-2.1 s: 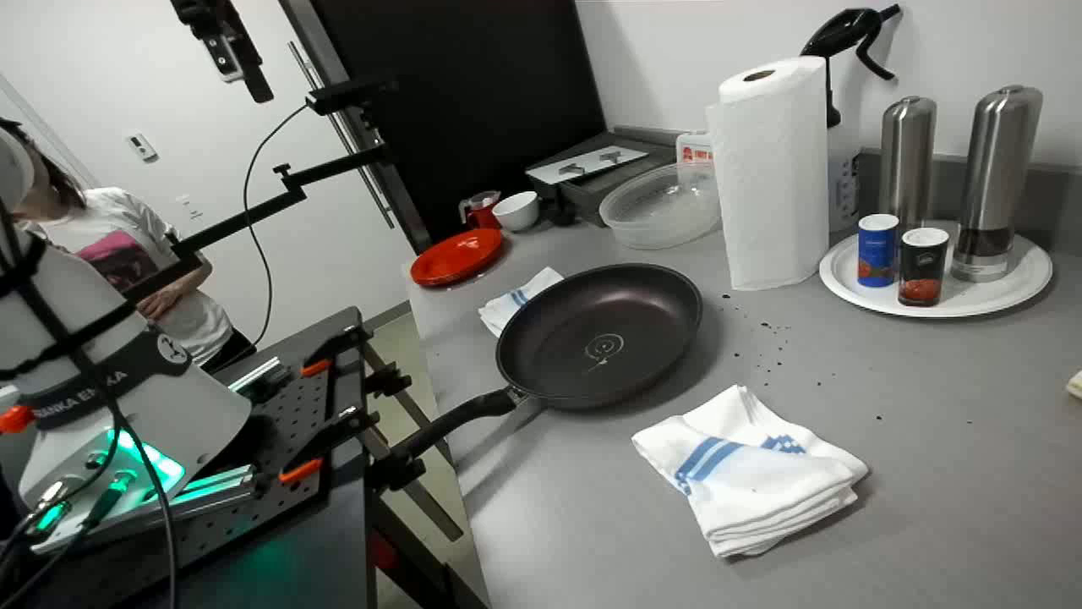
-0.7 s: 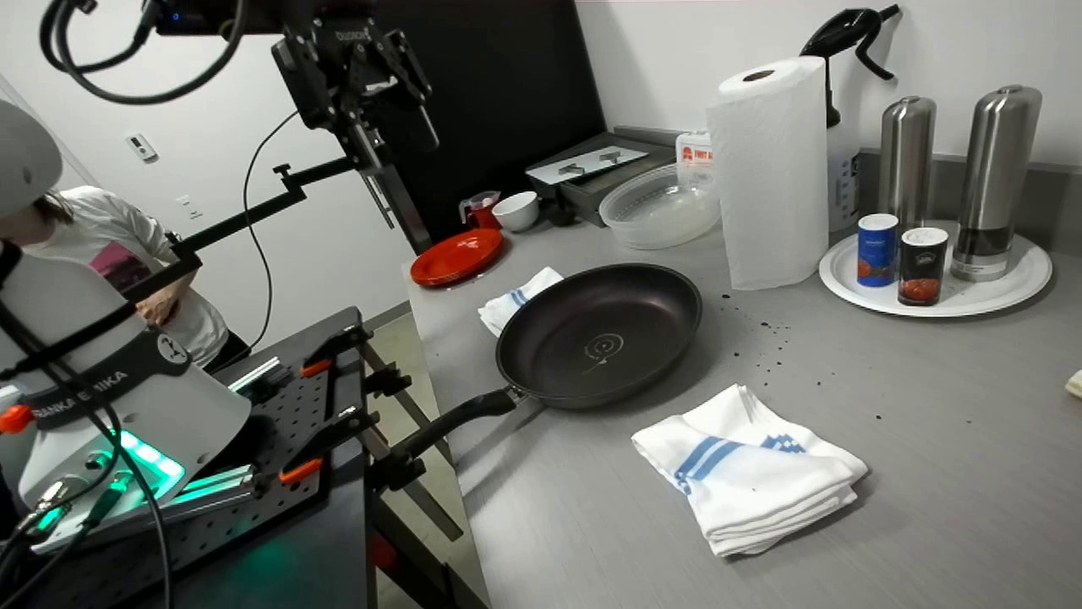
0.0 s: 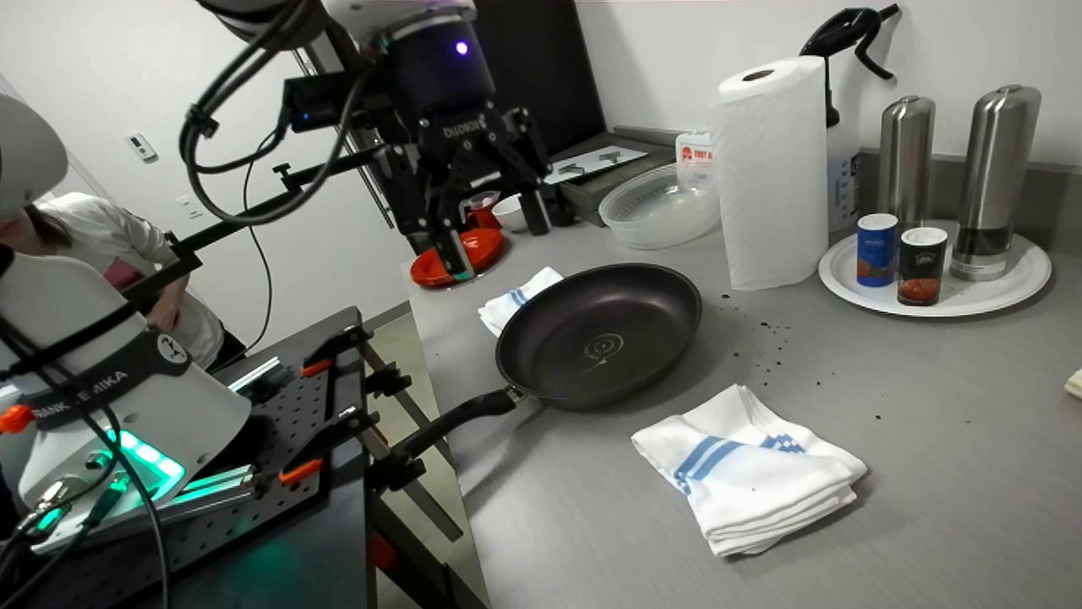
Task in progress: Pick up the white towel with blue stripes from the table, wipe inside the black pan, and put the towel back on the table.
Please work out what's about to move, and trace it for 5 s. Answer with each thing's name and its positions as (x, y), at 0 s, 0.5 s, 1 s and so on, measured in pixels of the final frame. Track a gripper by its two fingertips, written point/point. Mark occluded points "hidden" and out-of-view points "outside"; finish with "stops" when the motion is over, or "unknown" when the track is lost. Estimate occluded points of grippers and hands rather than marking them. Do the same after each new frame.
gripper: (476, 277)/(546, 237) (562, 334)/(612, 290) (597, 382)/(629, 333) (615, 396)/(646, 345) (615, 399)/(646, 348) (612, 394)/(642, 344) (625, 411)/(653, 355) (646, 444)/(669, 379) (681, 464)/(698, 399) (707, 484)/(723, 420) (725, 471)/(732, 440)

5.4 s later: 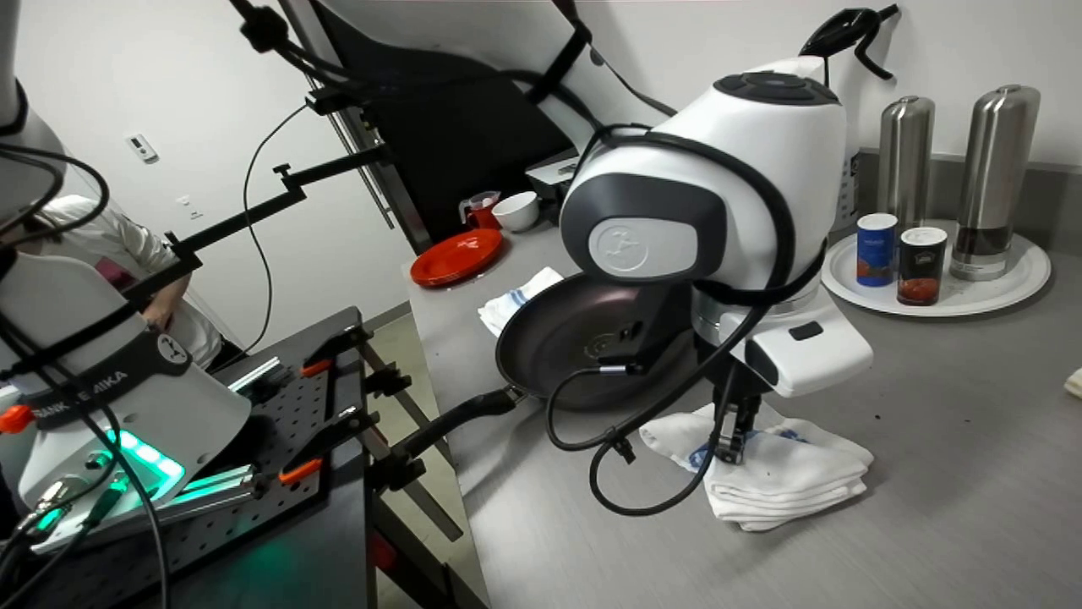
white towel with blue stripes: (761, 462) (770, 461) (806, 425) (760, 336) (664, 323) (633, 333) (623, 350) (623, 359) stops
gripper: (730, 461)/(733, 452) (738, 462)/(740, 453) (775, 414)/(776, 406) (735, 335)/(735, 328) (650, 325)/(651, 320) (616, 335)/(616, 331) (609, 353)/(610, 348) (617, 370)/(618, 365) (628, 382)/(630, 378) (629, 386)/(631, 382) (623, 379)/(625, 375)

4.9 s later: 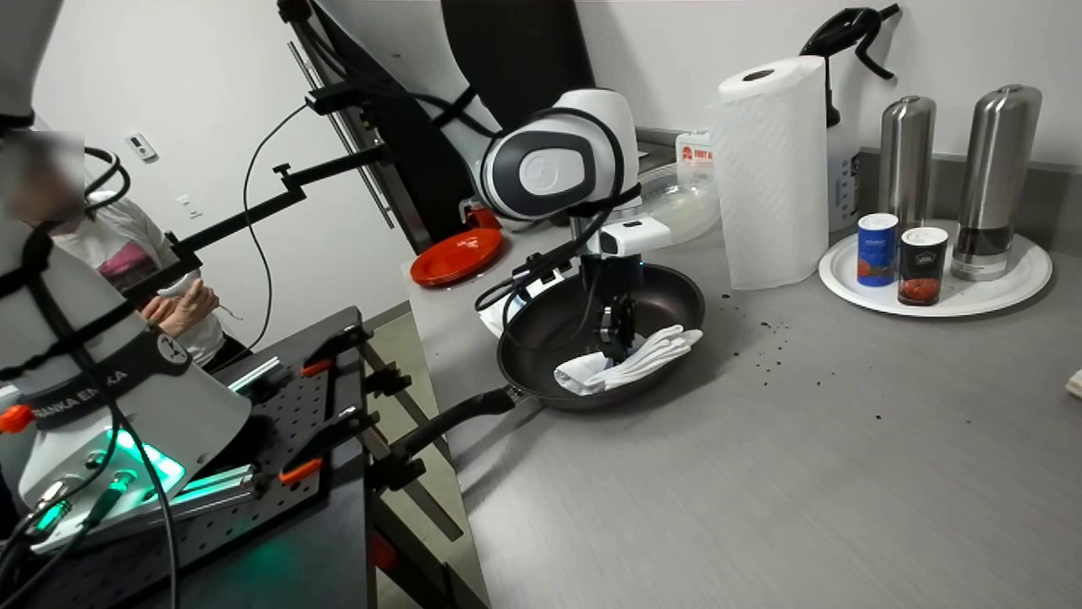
white towel with blue stripes: (627, 360) (614, 349) (598, 338) (580, 330) (562, 321) (552, 314) (560, 311) (584, 311) (615, 319) (699, 380) (746, 435)
black frying pan: (587, 343) (586, 343) (582, 342) (576, 340) (570, 338) stops
gripper: (624, 381)/(626, 377) (611, 362)/(612, 359) (587, 342)/(589, 339) (565, 330)/(567, 327) (551, 324)/(553, 321) (542, 320)/(544, 317) (541, 299)/(542, 295) (559, 283)/(560, 278) (599, 314)/(603, 308) (668, 369)/(674, 360) (709, 422)/(715, 413)

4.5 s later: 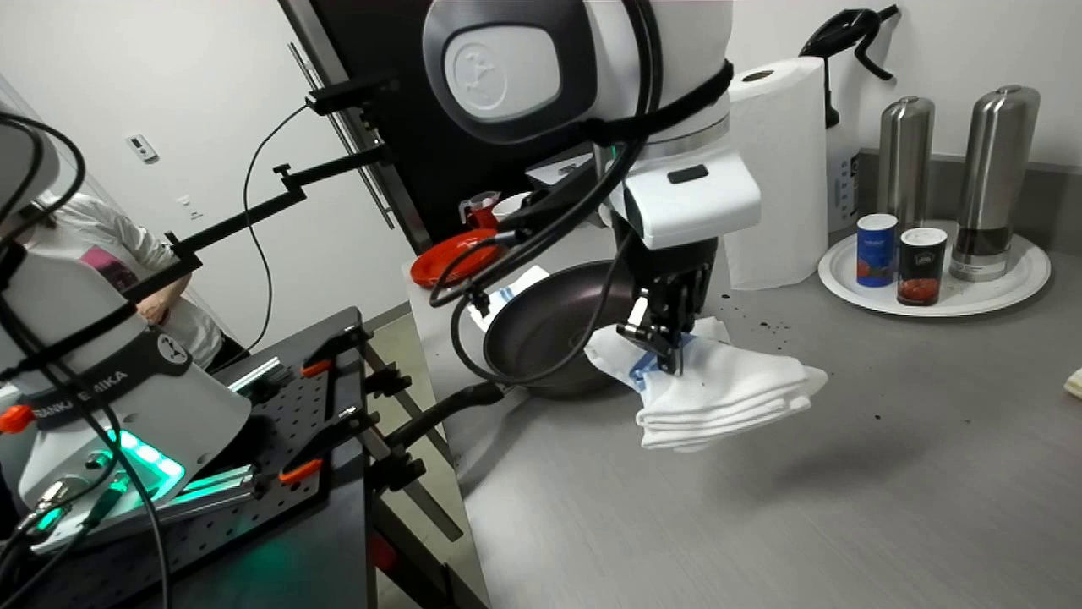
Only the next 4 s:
white towel with blue stripes: (705, 384) (746, 438) (759, 480) (755, 475) (748, 468) stops
gripper: (672, 372)/(678, 364) (711, 425)/(717, 416) (725, 465)/(731, 456) (724, 467)/(730, 459) (712, 461)/(719, 452) (683, 453)/(708, 414) (628, 398)/(658, 347) (555, 360)/(580, 321) (492, 328)/(511, 298)

